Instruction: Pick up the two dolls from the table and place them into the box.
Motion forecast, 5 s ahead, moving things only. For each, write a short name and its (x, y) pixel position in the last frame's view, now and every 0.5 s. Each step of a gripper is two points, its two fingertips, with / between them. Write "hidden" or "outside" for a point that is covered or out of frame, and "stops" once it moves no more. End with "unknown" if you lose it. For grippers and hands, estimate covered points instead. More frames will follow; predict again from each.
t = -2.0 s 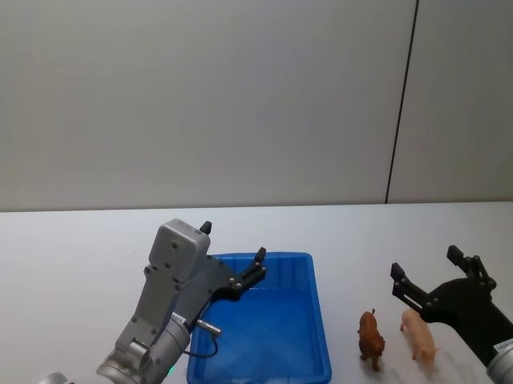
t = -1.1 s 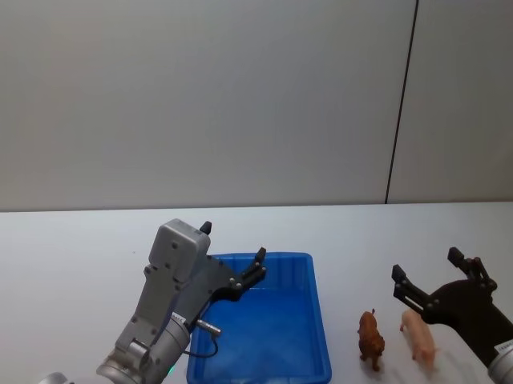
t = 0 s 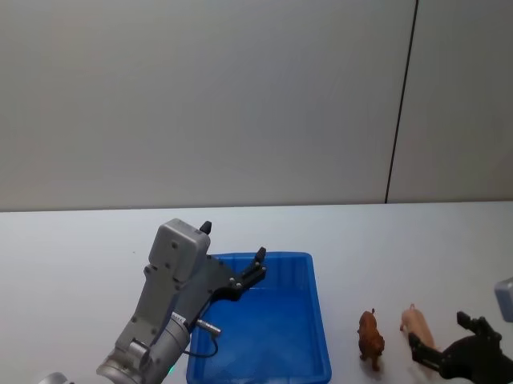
pink toy pig: (419, 336) (418, 331) (417, 325) (412, 312) (387, 269) (336, 259) (262, 315) (238, 315) stops
robot's right gripper: (412, 338)/(458, 318) (402, 356)/(446, 336) (404, 351)/(430, 341) (410, 329)/(427, 322) (393, 281)/(410, 273) (336, 262)/(351, 253) (271, 282)/(297, 263) (274, 286)/(312, 257) (318, 291)/(358, 264) (345, 324)/(385, 297) (349, 344)/(385, 320)

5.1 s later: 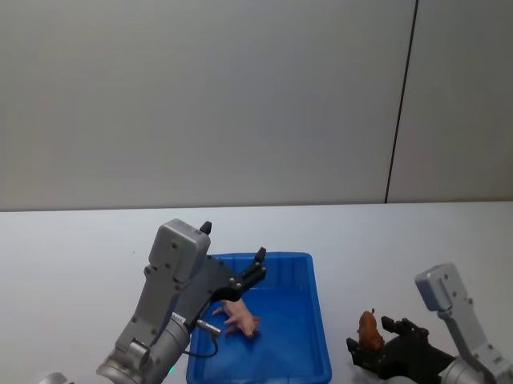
brown toy lion: (370, 339) (369, 326) (346, 287) (324, 249) (298, 277) (272, 322) (256, 350) stops
robot's left gripper: (208, 223)/(260, 248) (208, 223)/(260, 248) (208, 223)/(260, 248) (208, 223)/(260, 248) (208, 223)/(260, 248) (208, 223)/(260, 248) (208, 223)/(260, 248) (203, 225)/(255, 251) (152, 251)/(206, 275) (119, 296)/(174, 316) (111, 336)/(164, 353)
robot's right gripper: (350, 345)/(383, 323) (359, 339)/(377, 328) (357, 307)/(375, 296) (321, 259)/(339, 246) (275, 270)/(303, 248) (271, 278)/(309, 247) (309, 278)/(348, 248) (336, 282)/(375, 253) (343, 283)/(383, 255) stops

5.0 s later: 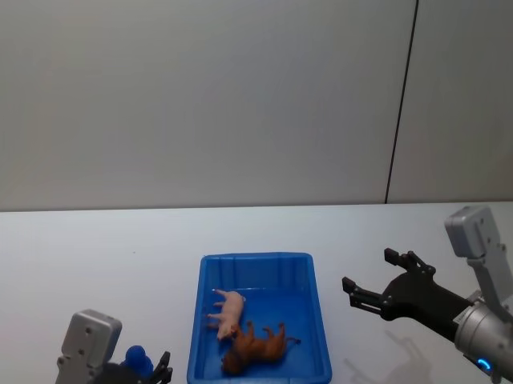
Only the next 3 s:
blue toy duck: (135, 366) (135, 366) (135, 365) (138, 346) (171, 303) (214, 304) (222, 345)
robot's left gripper: (111, 336)/(164, 353) (113, 352)/(164, 368) (120, 354)/(161, 366) (126, 341)/(148, 348) (163, 287)/(181, 295) (225, 250)/(257, 269) (254, 230)/(299, 259)

